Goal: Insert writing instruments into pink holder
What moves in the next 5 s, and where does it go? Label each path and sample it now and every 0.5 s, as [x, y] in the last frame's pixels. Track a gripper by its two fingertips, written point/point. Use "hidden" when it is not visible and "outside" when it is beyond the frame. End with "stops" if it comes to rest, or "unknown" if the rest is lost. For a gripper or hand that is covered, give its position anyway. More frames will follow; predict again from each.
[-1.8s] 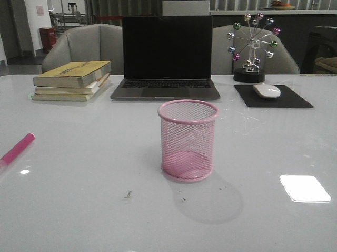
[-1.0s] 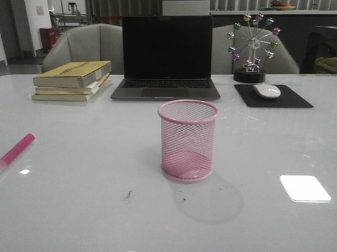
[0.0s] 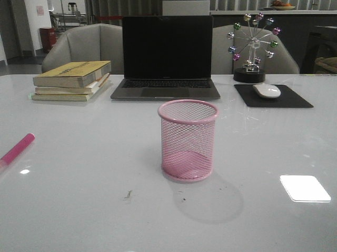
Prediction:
green marker pen: hidden hidden hidden hidden hidden hidden hidden hidden [175, 35] [179, 67] [186, 123]
robot's right gripper: outside outside outside outside outside outside outside [326, 51]/outside outside [155, 47]/[171, 45] [166, 92]/[182, 88]

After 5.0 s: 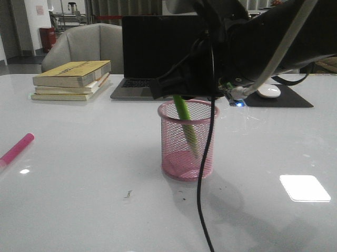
green marker pen: [186, 123] [184, 131] stops
pink marker pen: [12, 154] [12, 154] [12, 154] [12, 154] [12, 154] [12, 154] [12, 154] [12, 154] [11, 154] [14, 150] [73, 111]
robot's left gripper: outside outside outside outside outside outside outside/[26, 131] [11, 146]/[40, 148] [18, 144]/[35, 145] [21, 145]/[31, 146] [22, 95]/[33, 96]
robot's right gripper: [166, 92]/[182, 88] [184, 38]/[214, 34] outside outside stops

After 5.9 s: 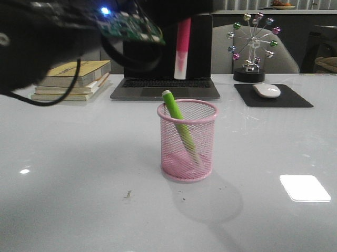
pink marker pen: [183, 39] [190, 93] [194, 126] [195, 129] [196, 132] stops
robot's left gripper: outside [196, 60]/[208, 60] [190, 75]/[216, 76] [152, 24]/[182, 23] outside outside outside outside outside outside outside

